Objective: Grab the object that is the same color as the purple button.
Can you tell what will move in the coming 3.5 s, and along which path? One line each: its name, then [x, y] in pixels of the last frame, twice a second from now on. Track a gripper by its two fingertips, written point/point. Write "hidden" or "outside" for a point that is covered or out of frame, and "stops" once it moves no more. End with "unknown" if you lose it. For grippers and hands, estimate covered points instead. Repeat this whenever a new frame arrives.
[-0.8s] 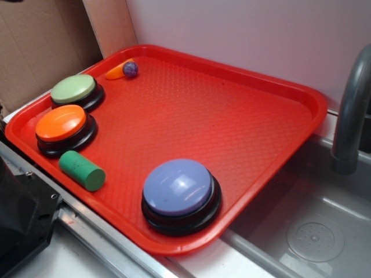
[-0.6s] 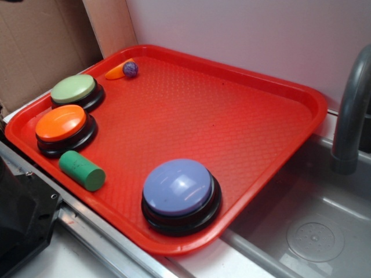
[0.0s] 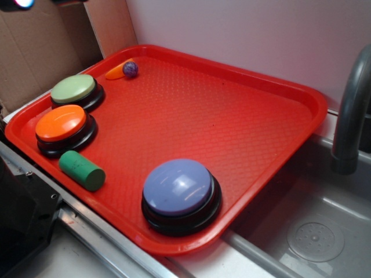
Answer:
purple marbled ball: [130, 69] [130, 69] [130, 69] [130, 69] [130, 69] [130, 69] [130, 69] [129, 52]
robot's right gripper: outside [89, 22]/[136, 5] [109, 46]/[143, 26] [114, 60]/[145, 41] [118, 68]/[148, 50] [119, 72]/[147, 57] [121, 72]/[140, 62] [119, 63]/[140, 55]

